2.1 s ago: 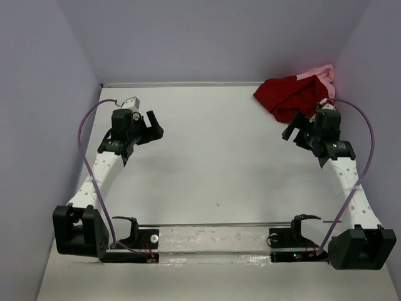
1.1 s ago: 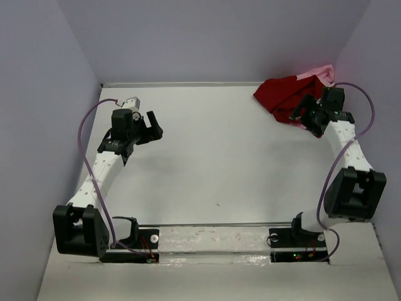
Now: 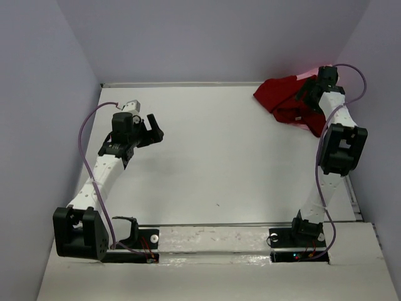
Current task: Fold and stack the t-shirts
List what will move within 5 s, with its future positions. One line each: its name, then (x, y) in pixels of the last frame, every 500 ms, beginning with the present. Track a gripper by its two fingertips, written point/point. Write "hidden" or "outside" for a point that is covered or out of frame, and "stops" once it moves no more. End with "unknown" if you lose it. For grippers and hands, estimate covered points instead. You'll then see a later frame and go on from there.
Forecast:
dark red t-shirt: (294, 102) (294, 102) (294, 104) (267, 119) (217, 141) (199, 153) (200, 171) stops
robot's left gripper: (144, 137)/(162, 133) (144, 137)/(163, 133) (144, 138)/(163, 134) (146, 140)/(164, 136) (143, 138)/(162, 134) (144, 136)/(162, 132) (145, 135)/(163, 131) (149, 138)/(167, 135) (163, 143)/(181, 142) (174, 144)/(192, 144) (182, 156)/(199, 158)
robot's right gripper: (300, 101)/(315, 110) (301, 106)/(315, 113) (307, 106)/(307, 106) (245, 121)/(245, 121) (203, 105)/(203, 105) (229, 101)/(229, 101) (244, 114)/(244, 114) (241, 117)/(252, 121) (253, 143)/(264, 150) (247, 146)/(256, 153) (242, 137)/(251, 143)

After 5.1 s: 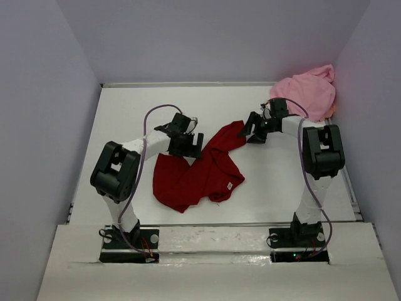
dark red t-shirt: (200, 172) (200, 172) (200, 172) (200, 172) (200, 172) (200, 169) (201, 161) stops
robot's left gripper: (183, 155)/(201, 158) (186, 158)/(203, 162) (192, 162)/(208, 166) (192, 159)/(209, 163) (197, 162)/(208, 165) (200, 160)/(200, 160) (199, 154)/(199, 154) stops
robot's right gripper: (238, 136)/(246, 141) (233, 141)/(236, 142) (234, 140)/(237, 142) (235, 140)/(238, 141) (235, 140)/(239, 142) (242, 143)/(242, 143) (248, 111)/(250, 111) (246, 122)/(255, 125) (249, 124)/(257, 128) (245, 113)/(251, 117) (246, 118)/(246, 118)

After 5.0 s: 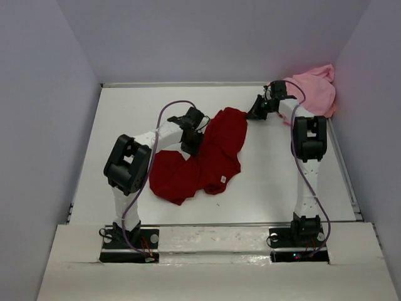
dark red t-shirt: (200, 159) (199, 160) (199, 160) (199, 160) (199, 157) (196, 143) (195, 142) (195, 142) (198, 142) (201, 145) (201, 145)
robot's left gripper: (196, 156)/(196, 156) (164, 135)/(178, 135) (161, 149)/(175, 150) (162, 152)/(172, 153) (165, 151)/(165, 151) (140, 135)/(140, 135) (126, 136)/(126, 136) (132, 140)/(132, 140) (146, 160)/(146, 160) (155, 165)/(166, 163) (173, 161)/(189, 164)
robot's right gripper: (246, 118)/(246, 118) (245, 120)/(245, 120) (245, 121)/(245, 121) (246, 121)/(246, 121) (249, 120)/(249, 120) (273, 106)/(273, 106) (271, 121)/(271, 121) (271, 125)/(271, 125) (266, 113)/(266, 113) (260, 110)/(260, 110) (257, 115)/(257, 115)

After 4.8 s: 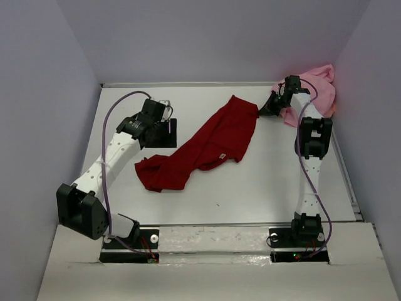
dark red t-shirt: (201, 145) (201, 145) (201, 145) (201, 145) (201, 145) (201, 145) (202, 145) (211, 142) (207, 140) (198, 136) (189, 128)
robot's left gripper: (161, 146)/(176, 146) (183, 177)/(197, 184) (180, 186)/(192, 193) (178, 187)/(188, 192) (179, 187)/(186, 192) (180, 186)/(182, 187) (183, 183)/(183, 183) (185, 142)/(185, 142) (166, 131)/(166, 131) (154, 119)/(154, 119) (138, 105)/(138, 105)

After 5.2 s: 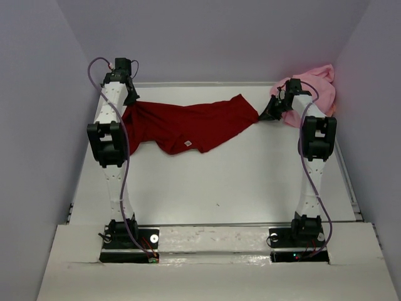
dark red t-shirt: (187, 124) (185, 124) (189, 125) (193, 128) (200, 136) (212, 143) stops
robot's left gripper: (132, 105)/(132, 105) (136, 114)/(136, 114) (141, 124)/(141, 124) (173, 150)/(173, 150) (193, 155)/(193, 155) (191, 147)/(213, 148) (158, 143)/(177, 135) (152, 165)/(167, 154) (150, 173)/(165, 160) (154, 182)/(167, 169) (164, 177)/(164, 177)
robot's right gripper: (258, 119)/(258, 119) (259, 110)/(259, 110) (257, 103)/(257, 103) (255, 100)/(255, 100) (255, 90)/(255, 90) (259, 78)/(259, 78) (258, 85)/(258, 85) (258, 88)/(258, 88) stops

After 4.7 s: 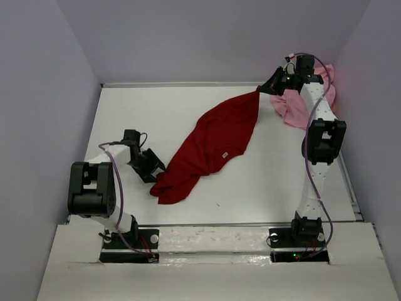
dark red t-shirt: (211, 145) (209, 144) (197, 134) (185, 125) (179, 128) (180, 146) (183, 148) (191, 148) (192, 151) (190, 155) (189, 156)
robot's left gripper: (159, 180)/(167, 172) (159, 164)/(159, 164) (147, 110)/(147, 110) (141, 85)/(141, 85) (128, 74)/(128, 74) (103, 68)/(103, 68) (109, 105)/(109, 105) (117, 132)/(117, 132) (130, 161)/(130, 161) (141, 188)/(153, 182) (145, 161)/(158, 154)
robot's right gripper: (258, 90)/(258, 90) (257, 90)/(257, 90) (254, 86)/(254, 86) (235, 74)/(235, 74) (241, 101)/(241, 101) (255, 143)/(255, 143) (271, 135)/(271, 135) (263, 115)/(263, 115) stops

